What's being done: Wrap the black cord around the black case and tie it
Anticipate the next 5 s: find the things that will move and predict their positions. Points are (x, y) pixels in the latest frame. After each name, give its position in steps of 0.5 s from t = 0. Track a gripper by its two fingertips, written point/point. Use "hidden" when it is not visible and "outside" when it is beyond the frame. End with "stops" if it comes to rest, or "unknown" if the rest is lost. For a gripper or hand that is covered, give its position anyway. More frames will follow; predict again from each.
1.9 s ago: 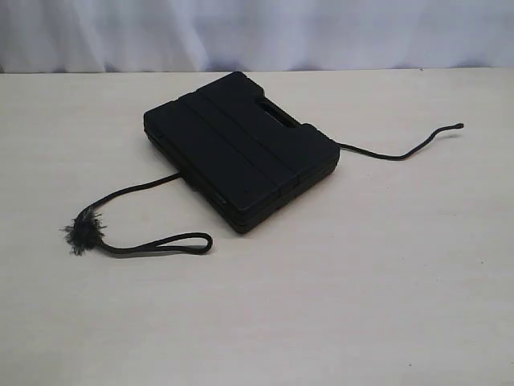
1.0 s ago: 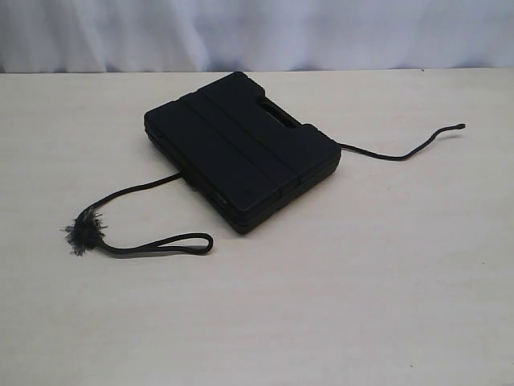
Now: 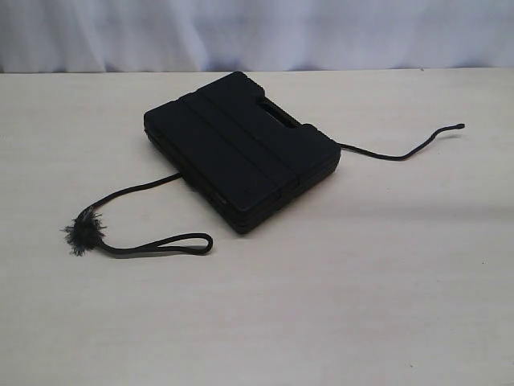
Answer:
black plastic case: (242, 151) (242, 151) (242, 151) (242, 151) (242, 151) (256, 134) (280, 105) (274, 104) (271, 105) (271, 105) (267, 109)
black cord with loop: (210, 168) (210, 168) (210, 168) (210, 168) (210, 168) (216, 161) (226, 148) stops
robot's left gripper: outside outside (141, 144)/(148, 149) (133, 146)/(155, 163) (135, 143)/(157, 160) (144, 150)/(165, 166) (150, 139)/(173, 154) (170, 134)/(171, 135) (208, 129)/(209, 130) (237, 137)/(237, 137) (235, 124)/(235, 124)
robot's right gripper: outside (346, 52)/(349, 50) (309, 84)/(318, 81) (283, 96)/(300, 88) (274, 130)/(288, 119) (283, 93)/(292, 89) (279, 47)/(293, 39) (241, 86)/(255, 77) (242, 85)/(255, 77) (240, 86)/(253, 77) (229, 91)/(254, 78)

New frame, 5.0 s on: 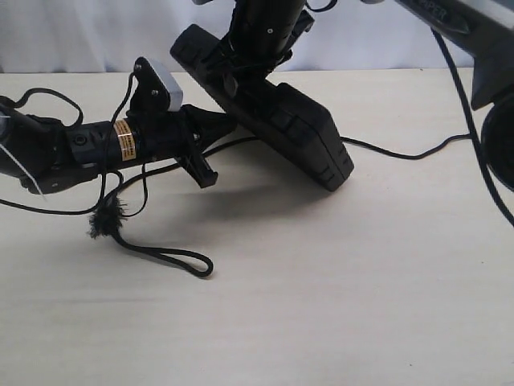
black plastic case: (267, 109) (264, 116) (261, 120) (259, 115) (259, 116) (259, 117) (262, 129) (264, 138) stops
black cord with loop: (228, 146) (229, 144) (230, 142) (233, 140) (235, 139) (238, 137) (243, 136) (247, 135) stops
robot's left gripper: (235, 124)/(235, 124) (234, 127)/(234, 127) (234, 127)/(234, 128) (236, 118)/(236, 118) (232, 122)/(232, 122) (229, 125)/(229, 125) (233, 122)/(233, 122) (239, 110)/(239, 110) (193, 90)/(193, 90) (242, 105)/(242, 105) (107, 31)/(108, 31)
robot's right gripper: (229, 91)/(254, 78) (230, 43)/(268, 24) (338, 109)/(367, 72) (320, 161)/(343, 116) (303, 184)/(337, 122) (278, 205)/(301, 146) (287, 175)/(314, 118) (290, 173)/(317, 119) (315, 137)/(353, 89) (306, 136)/(344, 89) (306, 135)/(345, 89)

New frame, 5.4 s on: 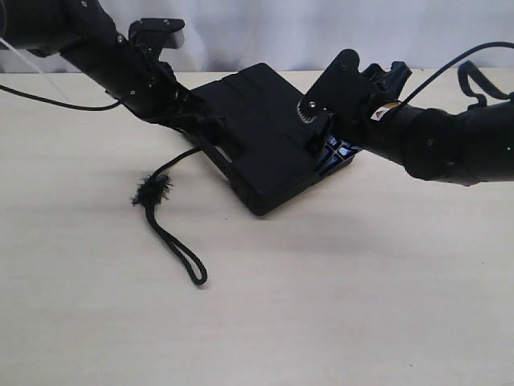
black plastic case: (264, 138) (264, 138) (265, 137) (267, 136) (261, 133) (250, 130) (247, 127) (248, 127) (249, 127) (257, 121) (249, 115)
robot's left gripper: (189, 126)/(195, 127) (191, 136)/(219, 137) (200, 146)/(227, 143) (210, 158)/(235, 148) (198, 103)/(212, 95) (191, 103)/(204, 96) (202, 94)/(216, 87) (202, 95)/(216, 88) (203, 95)/(216, 88) (206, 90)/(220, 83) (176, 57)/(201, 60)
robot's right gripper: (306, 135)/(345, 89) (306, 135)/(345, 89) (306, 135)/(346, 89) (305, 135)/(346, 90) (303, 150)/(342, 106) (252, 215)/(278, 157) (226, 202)/(249, 149) (224, 194)/(252, 148) (225, 184)/(255, 144) (242, 172)/(268, 139) (246, 165)/(279, 131)

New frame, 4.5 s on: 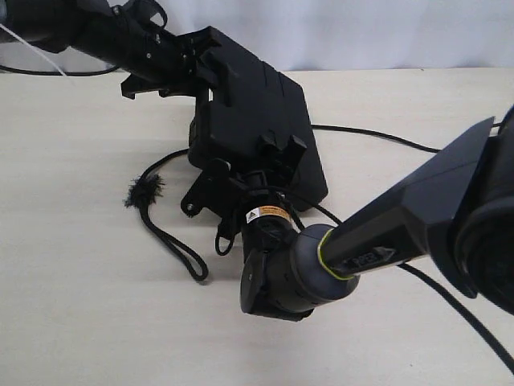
black plastic case: (257, 121) (249, 115) (290, 103) (300, 100) (300, 100) (302, 99) (303, 97) (299, 99) (293, 109) (291, 119) (293, 122)
black cord with loop: (254, 135) (254, 135) (265, 134) (268, 134) (269, 131) (277, 129) (293, 130) (301, 128) (304, 126) (307, 125) (309, 124)
robot's left gripper: (206, 90)/(220, 83) (176, 57)/(201, 60) (121, 146)/(114, 182) (180, 176)/(153, 198) (152, 126)/(152, 135) (160, 123)/(165, 130) (182, 126)/(187, 132) (205, 130)/(210, 134) (232, 101)/(237, 106) stops
robot's right gripper: (242, 172)/(268, 139) (246, 165)/(279, 131) (309, 162)/(346, 139) (312, 159)/(351, 137) (312, 159)/(350, 137) (309, 156)/(349, 136) (308, 155)/(347, 135) (303, 151)/(341, 129) (308, 170)/(339, 140) (290, 161)/(349, 129) (325, 67)/(391, 47)

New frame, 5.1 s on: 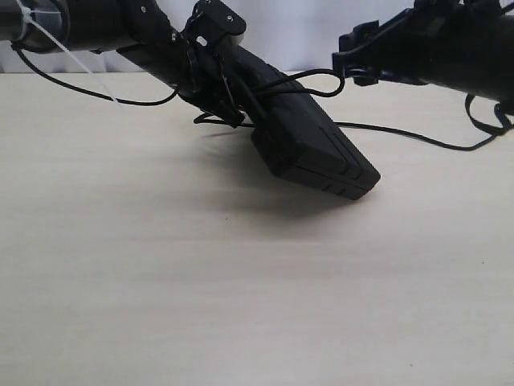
black plastic case: (294, 122) (295, 122) (296, 122) (296, 122) (296, 122) (293, 131) (290, 145) (287, 158) (285, 164) stops
robot's left gripper: (232, 99)/(237, 105) (232, 102)/(237, 107) (232, 103)/(237, 109) (232, 104)/(237, 109) (232, 104)/(237, 109) (232, 106)/(237, 112) (217, 58)/(238, 86) (261, 82)/(283, 103) (265, 62)/(281, 91) (258, 77)/(275, 99) (262, 75)/(263, 77)
robot's right gripper: (338, 51)/(394, 37) (373, 80)/(411, 64) (321, 82)/(356, 62) (318, 86)/(352, 66) (315, 70)/(343, 62) (305, 78)/(308, 77) (304, 62)/(307, 62) (301, 69)/(304, 68) (302, 67)/(305, 66) (302, 69)/(305, 68) (301, 97)/(325, 84)

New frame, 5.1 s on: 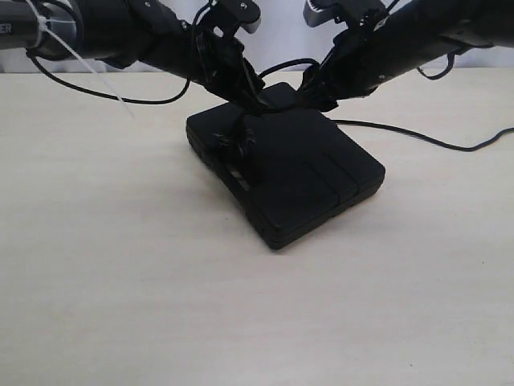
black cord with loop: (309, 127) (309, 127) (309, 129) (309, 129) (309, 129) (309, 131) (309, 132) (309, 134) (309, 135) (309, 136) (307, 138)
robot's left gripper: (261, 83)/(262, 84) (261, 85)/(262, 86) (265, 100)/(265, 101) (264, 102)/(265, 104) (265, 103)/(265, 105) (265, 103)/(265, 105) (265, 104)/(266, 105) (265, 106)/(266, 107) stops
robot's right gripper: (297, 101)/(329, 84) (389, 43)/(435, 39) (478, 131)/outside (452, 144)/(484, 155) (446, 130)/(475, 143) (437, 119)/(463, 135) (456, 139)/(465, 141) (414, 135)/(417, 135) (459, 124)/(489, 125) (446, 136)/(465, 136) (428, 136)/(431, 136)

